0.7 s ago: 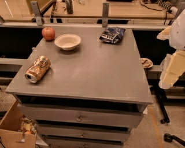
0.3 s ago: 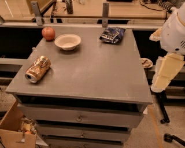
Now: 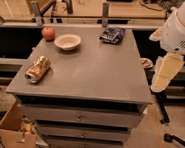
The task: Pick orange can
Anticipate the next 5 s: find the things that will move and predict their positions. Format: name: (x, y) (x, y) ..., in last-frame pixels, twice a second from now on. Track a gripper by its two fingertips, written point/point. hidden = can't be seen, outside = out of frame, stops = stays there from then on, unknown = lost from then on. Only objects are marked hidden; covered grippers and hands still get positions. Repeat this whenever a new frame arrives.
robot gripper: (150, 39)/(155, 90) (120, 35)/(135, 83) (83, 36)/(108, 76) (55, 38)/(87, 71) (52, 40)/(85, 70) (40, 41)/(77, 67) (28, 43)/(69, 63) (17, 47)/(61, 62) (15, 55)/(58, 66) (14, 60)/(56, 69) (20, 65)/(51, 72)

